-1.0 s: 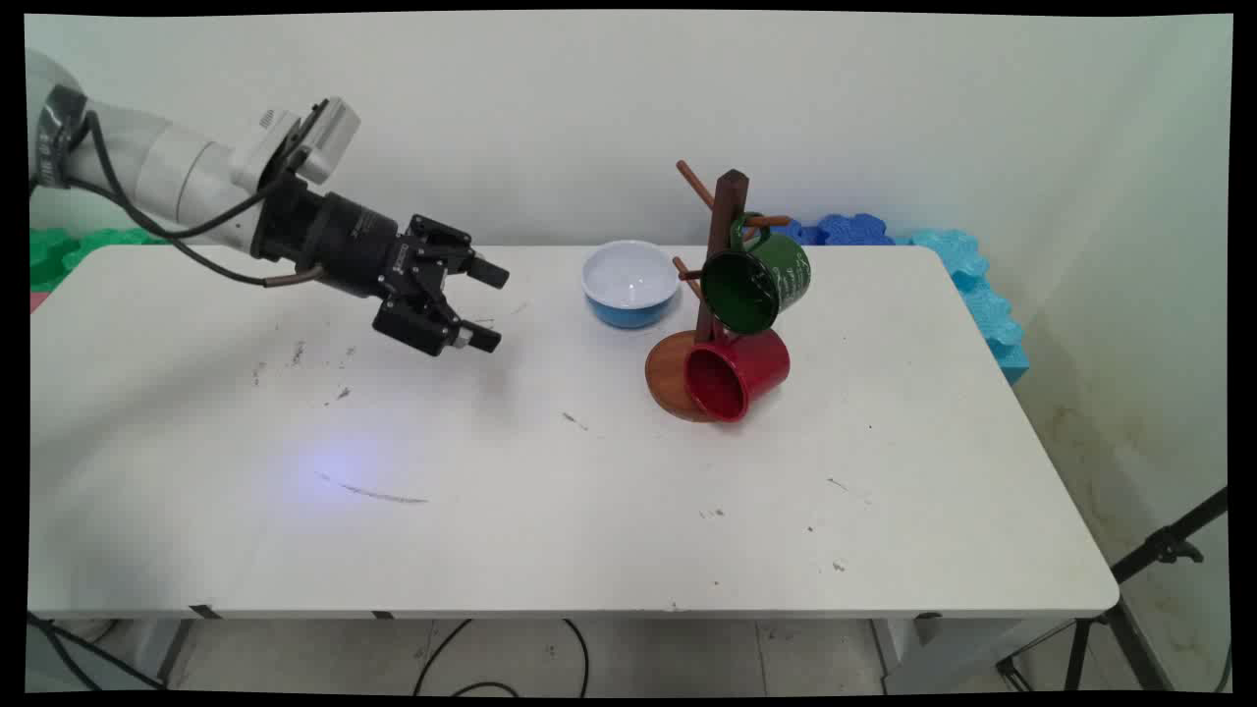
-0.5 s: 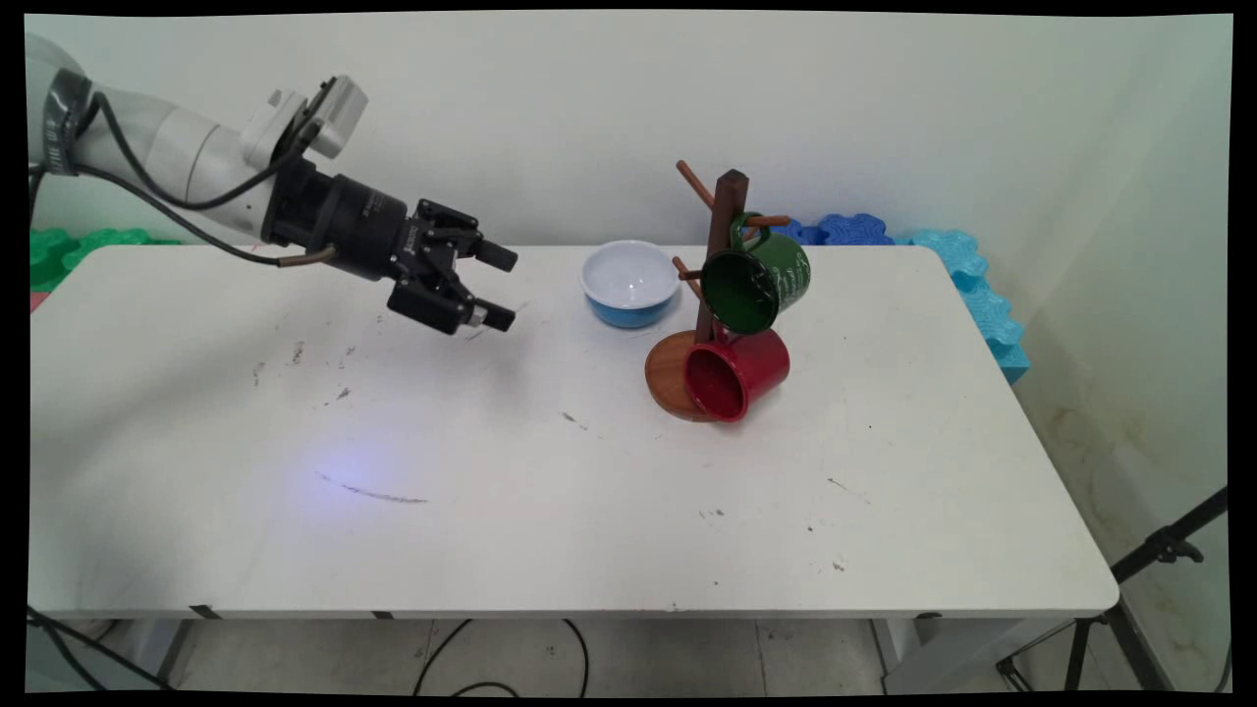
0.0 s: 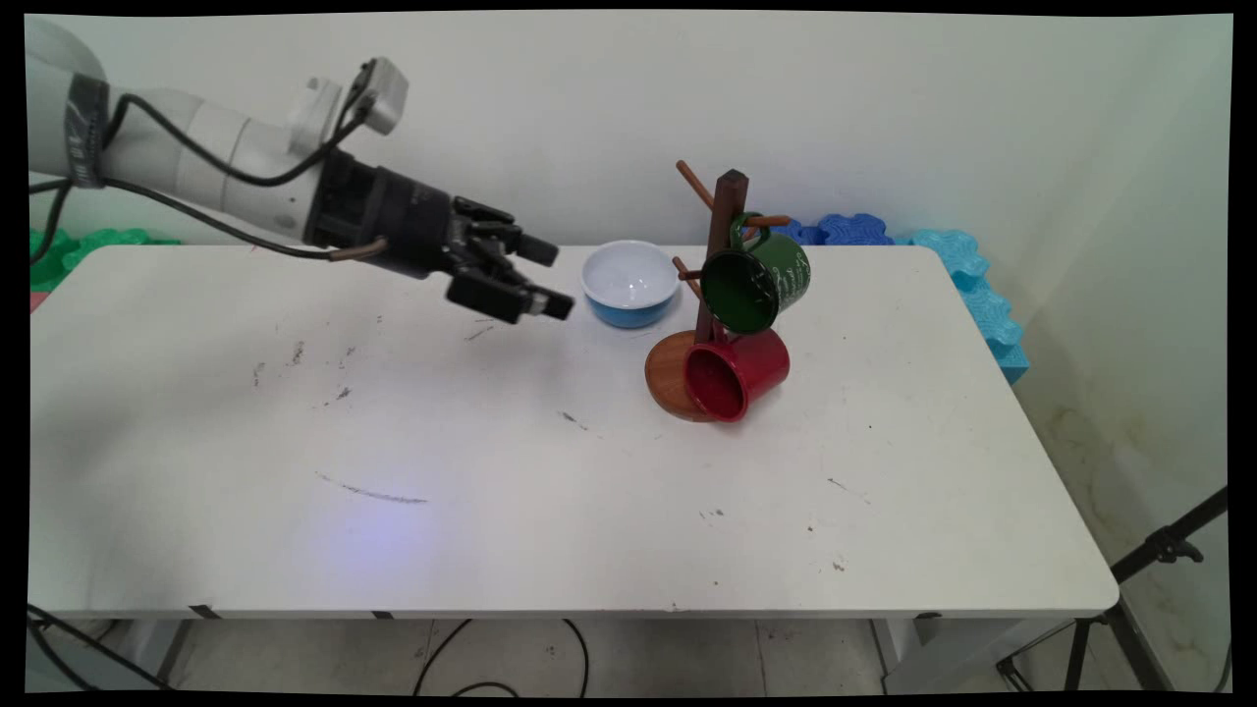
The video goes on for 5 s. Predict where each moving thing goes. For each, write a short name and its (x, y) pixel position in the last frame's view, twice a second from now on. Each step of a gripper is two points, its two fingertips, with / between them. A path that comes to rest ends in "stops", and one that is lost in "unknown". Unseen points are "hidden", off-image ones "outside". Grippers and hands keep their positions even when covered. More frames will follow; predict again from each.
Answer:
green mug with white lettering: (756, 279) (756, 279) (756, 279) (756, 279) (756, 279) (756, 279) (756, 279) (757, 279) (772, 275) (784, 271) (797, 262)
black two-finger gripper: (554, 257)/(570, 310) (613, 265)/(651, 316) (667, 277)/(720, 330) (706, 284)/(768, 333) (738, 288)/(806, 332) (749, 294)/(823, 338) (756, 297)/(837, 336) (760, 300)/(838, 332) (784, 300)/(805, 310) (796, 299)/(806, 304) (811, 290)/(821, 296)

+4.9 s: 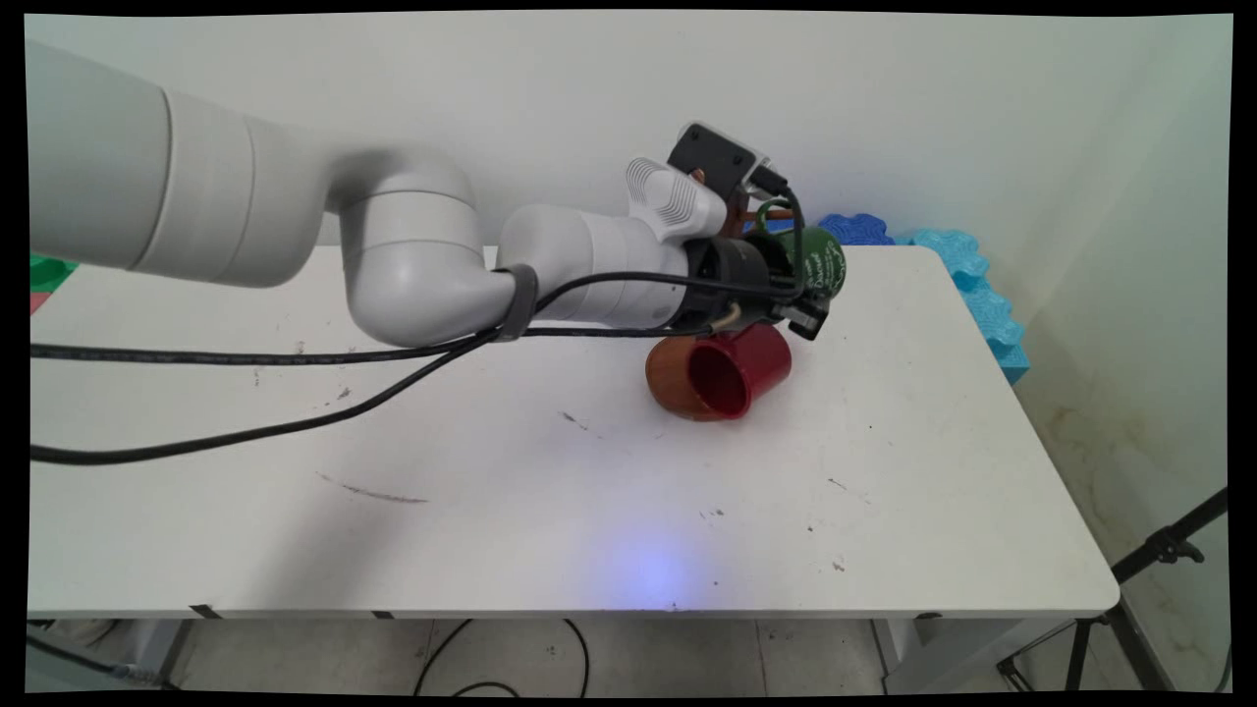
green mug with white lettering: (795, 263) (807, 257) (815, 257) (823, 259) (757, 270) (673, 284) (591, 300) (534, 328) (505, 357) (510, 398) (524, 425)
black two-finger gripper: (809, 291)/(819, 297) (822, 286)/(832, 292) (832, 288)/(842, 295) (841, 292)/(851, 299) (768, 307)/(776, 315) (676, 324)/(681, 334) (587, 343)/(590, 353) (526, 368)/(525, 377) (494, 392)/(492, 401) (498, 429)/(496, 439) (513, 454)/(511, 464)

